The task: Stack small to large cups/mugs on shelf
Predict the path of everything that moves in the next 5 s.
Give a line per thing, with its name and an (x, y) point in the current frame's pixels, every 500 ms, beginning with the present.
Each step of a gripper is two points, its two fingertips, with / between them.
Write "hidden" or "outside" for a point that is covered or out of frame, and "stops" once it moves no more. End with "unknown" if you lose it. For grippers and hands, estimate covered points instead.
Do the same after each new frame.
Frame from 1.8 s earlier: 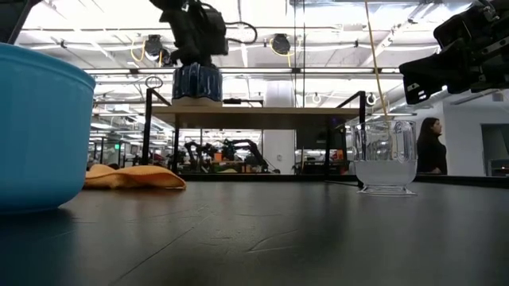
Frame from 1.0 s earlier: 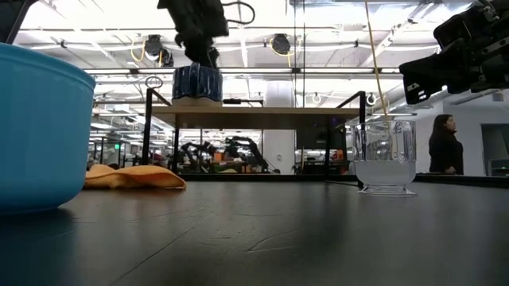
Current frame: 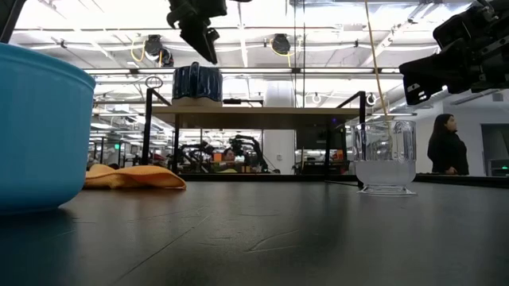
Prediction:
left gripper: (214, 64)/(217, 63) (213, 56)/(216, 55) (215, 55)/(218, 53) (215, 50)/(218, 48) (205, 34)/(208, 32) (196, 18)/(198, 16) (188, 5)/(190, 3) outside outside outside outside

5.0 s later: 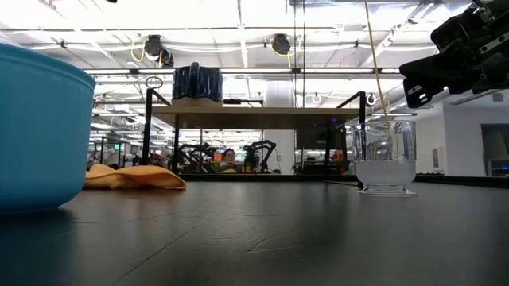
left gripper: outside (118, 0)/(119, 0) (111, 0)/(113, 0) (112, 0)/(113, 0) (112, 18)/(112, 15) (111, 45)/(111, 41) (111, 60)/(111, 56) (112, 69)/(112, 65) (112, 75)/(112, 71) (106, 58)/(106, 54) (95, 23)/(96, 19)

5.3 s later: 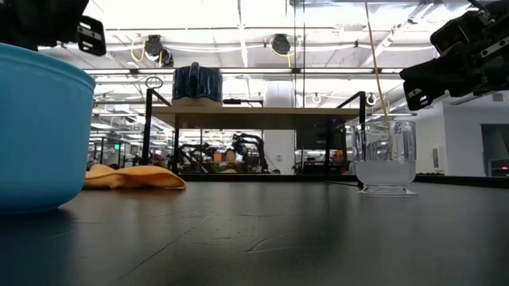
left gripper: (87, 2)/(89, 0) (85, 15)/(85, 9) (86, 23)/(87, 17) (87, 30)/(89, 24) (89, 46)/(92, 40) (83, 42)/(87, 37) (81, 24)/(85, 20) (74, 16)/(78, 13) (63, 12)/(67, 11) (67, 6)/(71, 6) (75, 31)/(79, 31)

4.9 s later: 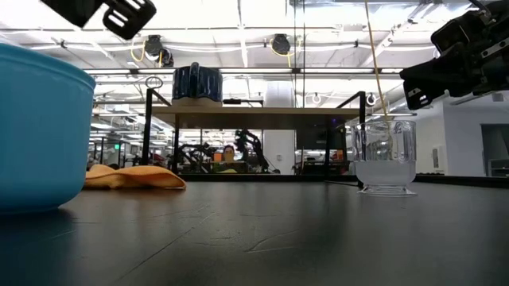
left gripper: (79, 26)/(83, 26) (63, 43)/(67, 43) (62, 42)/(69, 44) (52, 35)/(72, 47) (35, 36)/(74, 59) (24, 60)/(70, 81) (24, 84)/(69, 103) (23, 89)/(71, 110) (28, 81)/(77, 103) (42, 75)/(86, 96) (43, 76)/(88, 98)

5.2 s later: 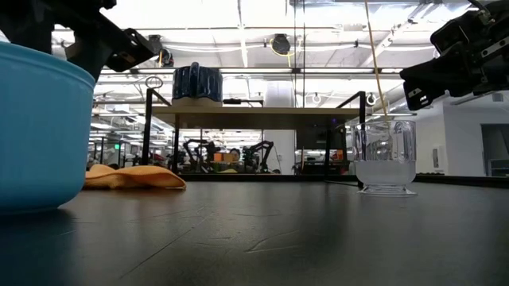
light blue mug: (33, 127) (31, 126) (31, 126) (31, 126) (27, 127) (22, 127) (24, 110) (35, 73) (57, 44) (71, 24) (76, 15)
left gripper: (38, 75)/(84, 95) (34, 73)/(81, 94) (39, 81)/(86, 103) (40, 90)/(87, 111) (46, 100)/(81, 114) (59, 106)/(73, 112) (67, 93)/(79, 98) (86, 62)/(97, 66) (111, 34)/(121, 37) (107, 10)/(116, 10) (102, 0)/(112, 0)

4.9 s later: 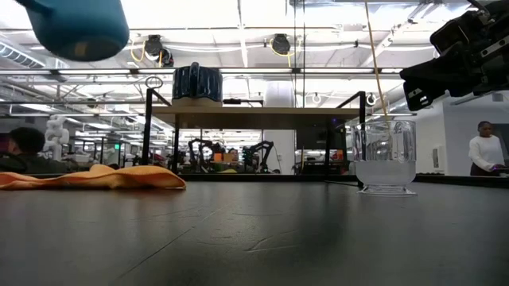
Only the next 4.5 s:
light blue mug: (76, 16) (73, 11) (69, 6) (63, 12) (82, 3) (133, 0) (191, 1) (248, 2) (257, 1) (262, 1)
left gripper: (104, 0)/(114, 0) (95, 0)/(104, 0) (86, 0)/(95, 0) (73, 0)/(81, 0) outside outside outside outside outside outside

